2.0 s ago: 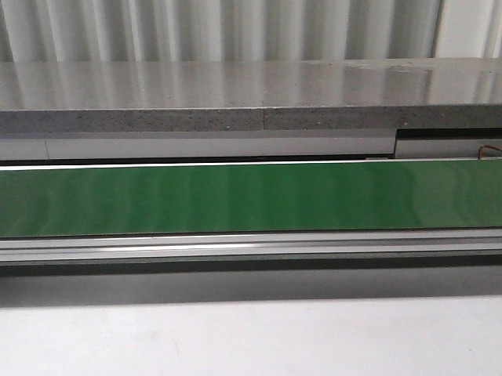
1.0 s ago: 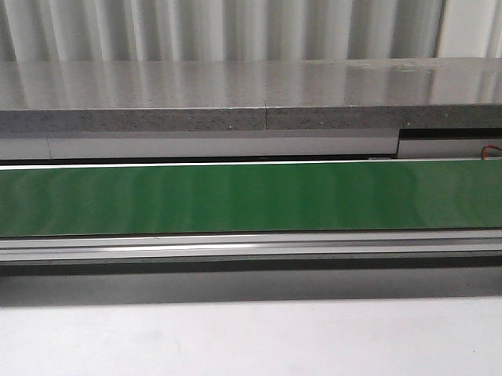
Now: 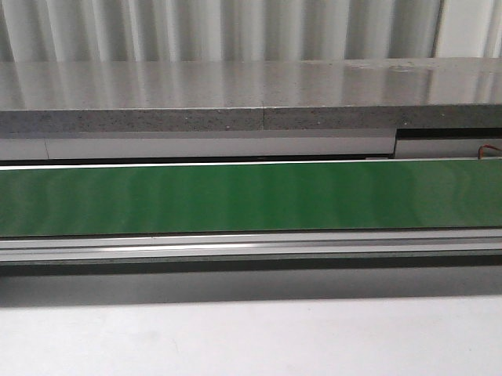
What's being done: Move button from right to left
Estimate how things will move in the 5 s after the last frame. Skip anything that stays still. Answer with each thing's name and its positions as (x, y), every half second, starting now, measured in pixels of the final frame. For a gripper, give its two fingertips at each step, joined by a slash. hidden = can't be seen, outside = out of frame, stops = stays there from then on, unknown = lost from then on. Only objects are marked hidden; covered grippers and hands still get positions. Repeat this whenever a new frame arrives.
yellow-capped push button with blue base: hidden hidden hidden hidden hidden hidden hidden hidden hidden (496, 173) (482, 179)

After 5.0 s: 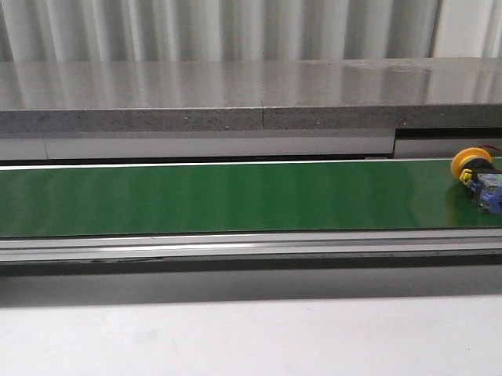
yellow-capped push button with blue base: (482, 179) (457, 182) (428, 183) (399, 184) (368, 184) (338, 185) (308, 185) (279, 186) (251, 187) (220, 187) (191, 182)
robot's left gripper: outside outside outside outside outside outside outside outside outside (113, 131)/(184, 120) (150, 195)/(216, 194)

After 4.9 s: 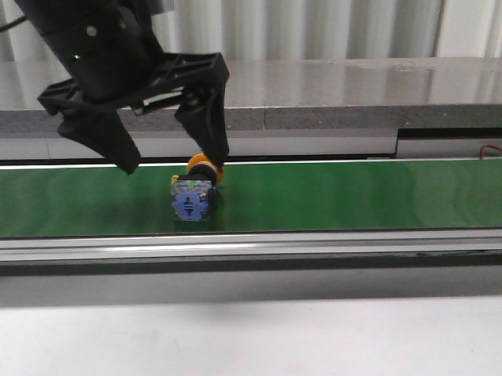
yellow-capped push button with blue base: (196, 188) (171, 159) (155, 141) hidden hidden hidden hidden hidden hidden hidden hidden
robot's left gripper: (150, 181)/(217, 178) (162, 218)/(197, 219) (57, 94)/(89, 94) outside outside outside outside outside outside outside outside

